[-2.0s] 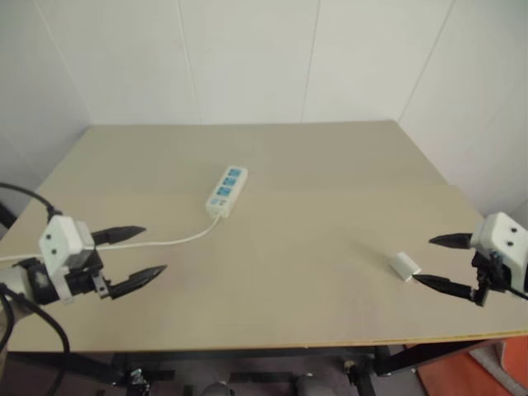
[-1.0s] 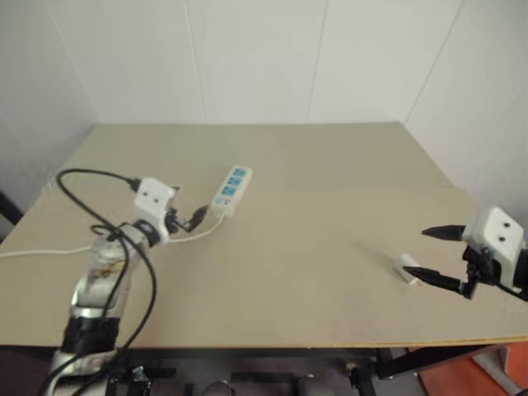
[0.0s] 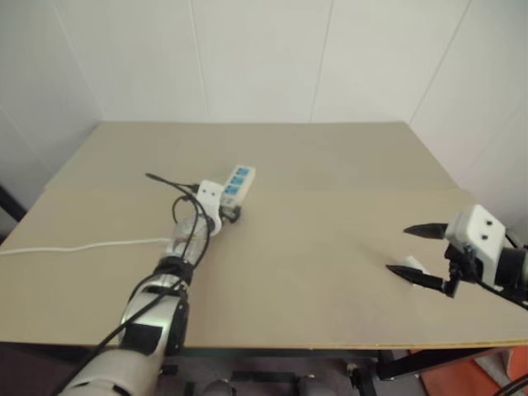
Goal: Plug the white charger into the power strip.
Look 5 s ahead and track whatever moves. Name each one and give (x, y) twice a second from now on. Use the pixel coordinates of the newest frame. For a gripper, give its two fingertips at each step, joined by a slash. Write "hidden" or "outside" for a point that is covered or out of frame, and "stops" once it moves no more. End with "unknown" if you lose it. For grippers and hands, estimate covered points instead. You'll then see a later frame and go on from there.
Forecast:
white power strip with blue sockets: (235, 191) (238, 191) (254, 194) (275, 238) (271, 243) (271, 243) (271, 243) (278, 248) (287, 260) (295, 272) (299, 276)
left gripper: (216, 203)/(240, 207) (220, 203)/(242, 207) (230, 205)/(252, 212) (243, 233)/(259, 258) (244, 205)/(260, 234) (245, 223)/(255, 254) (246, 235)/(257, 263) (251, 236)/(262, 264) (258, 245)/(266, 274) (266, 254)/(270, 285) (269, 258)/(272, 289)
right gripper: (403, 231)/(385, 266) (398, 230)/(380, 265) (403, 230)/(382, 265) (407, 223)/(384, 256) (408, 216)/(384, 247) (409, 215)/(384, 247) (411, 213)/(385, 244) (411, 211)/(384, 240) (408, 206)/(380, 228) (406, 202)/(376, 217) (404, 219)/(380, 229)

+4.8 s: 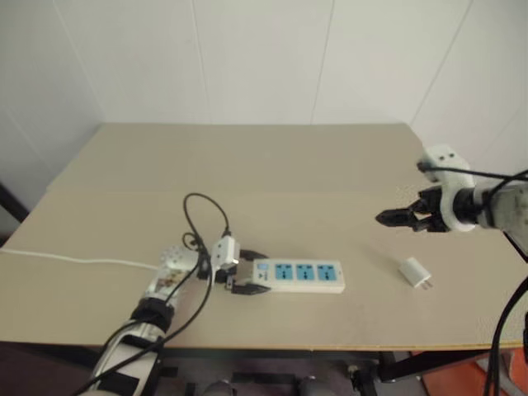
white charger: (416, 273) (416, 273) (416, 273) (415, 273) (411, 272) (410, 273) (376, 235) (324, 234) (284, 246) (271, 256) (270, 260)
right gripper: (402, 209)/(375, 218) (408, 234)/(388, 246) (410, 252)/(392, 265) (408, 260)/(388, 276) (405, 261)/(383, 278) (400, 261)/(388, 273) (365, 222)/(354, 231) (313, 220)/(306, 230) (274, 231)/(269, 243) (262, 243)/(257, 256) (261, 247)/(256, 261)

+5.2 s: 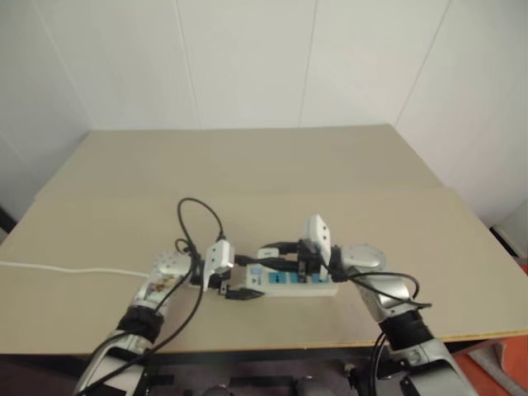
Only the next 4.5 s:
white charger: (270, 260) (269, 260) (269, 259) (271, 260) (274, 262) (280, 266) (272, 266) (271, 266) (275, 266) (276, 262)
left gripper: (262, 262)/(265, 294) (261, 262)/(265, 294) (260, 262)/(263, 293) (260, 262)/(263, 294) (260, 263)/(263, 295) (262, 264)/(264, 295) (257, 264)/(260, 295) (255, 264)/(258, 295) (258, 265)/(262, 295) (255, 256)/(254, 294)
right gripper: (261, 247)/(256, 261) (260, 247)/(255, 261) (260, 246)/(255, 260) (262, 247)/(257, 260) (266, 249)/(261, 262) (272, 252)/(268, 267) (265, 253)/(262, 268) (263, 253)/(260, 268) (266, 252)/(263, 282) (301, 229)/(295, 260)

